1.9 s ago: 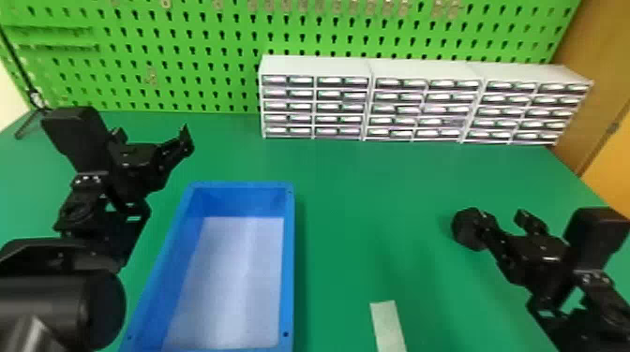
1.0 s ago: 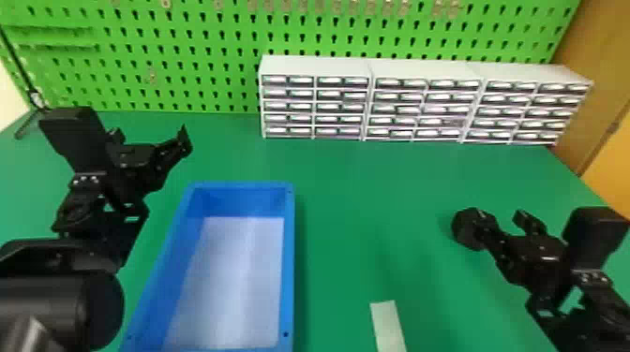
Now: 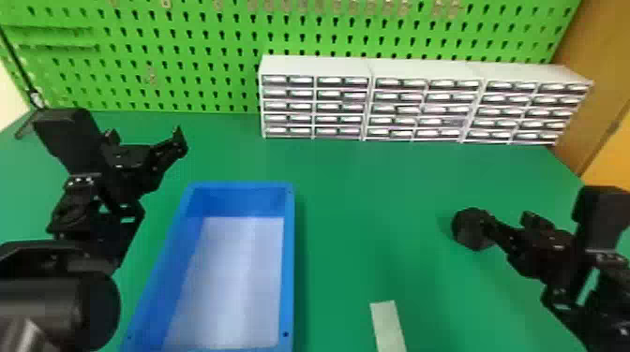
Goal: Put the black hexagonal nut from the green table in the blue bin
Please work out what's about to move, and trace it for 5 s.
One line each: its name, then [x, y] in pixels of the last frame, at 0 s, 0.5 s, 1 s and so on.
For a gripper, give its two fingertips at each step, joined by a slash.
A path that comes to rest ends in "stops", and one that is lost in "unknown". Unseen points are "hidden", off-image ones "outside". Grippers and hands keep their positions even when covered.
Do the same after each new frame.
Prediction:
robot's right gripper: [484, 213]/[519, 214] [496, 210]/[533, 212] [503, 216]/[539, 219] [523, 231]/[562, 234] [534, 233]/[575, 237] [533, 232]/[574, 236] [534, 233]/[575, 237] [549, 237]/[592, 243] [552, 237]/[594, 244] [537, 230]/[575, 237] [516, 217]/[551, 221]

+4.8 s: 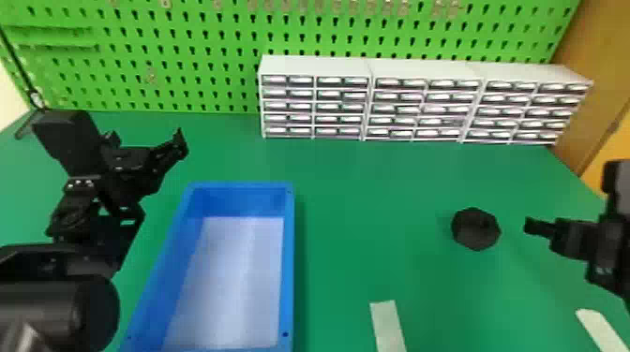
robot's right gripper: [527, 221]/[564, 227] [502, 213]/[535, 217] [484, 203]/[515, 206] [469, 208]/[499, 210] [461, 210]/[490, 212] [450, 208]/[478, 209] [446, 212]/[473, 213] [443, 217]/[470, 218] [443, 220]/[470, 221] [442, 228]/[469, 228] [441, 231]/[468, 231]

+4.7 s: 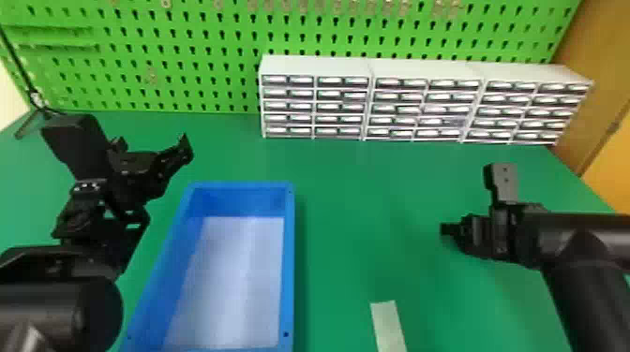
black hexagonal nut: [477, 234] [473, 233] [469, 233] [468, 230] [482, 222] [488, 170] [452, 118] [378, 119] [310, 142] [260, 164] [227, 178]
robot's right gripper: [442, 229]/[469, 230] [442, 232]/[467, 232] [444, 230]/[455, 230] [445, 227]/[456, 227] [463, 216]/[474, 216] [469, 160]/[480, 160] [432, 111]/[443, 111] [358, 116]/[368, 113] [289, 141]/[300, 137] [238, 167]/[248, 161] [204, 184]/[217, 175]

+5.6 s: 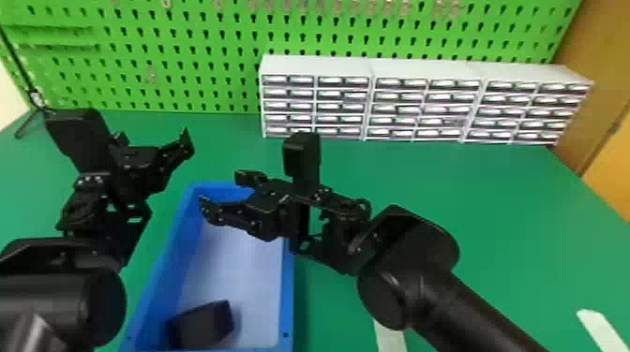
robot's left gripper: [122, 134]/[182, 130] [122, 137]/[182, 133] [121, 138]/[180, 134] [119, 139]/[179, 135] [113, 139]/[173, 134] [106, 140]/[166, 134] [100, 149]/[160, 140] [97, 150]/[157, 141] [104, 152]/[163, 143] stops
robot's right gripper: [198, 198]/[231, 176] [218, 191]/[250, 171] [269, 167]/[299, 152] [336, 148]/[367, 139] [428, 147]/[463, 145] [490, 153]/[528, 155] [492, 164]/[528, 167] [485, 159]/[521, 161] [469, 162]/[504, 164] [464, 163]/[499, 165] [463, 164]/[497, 165]

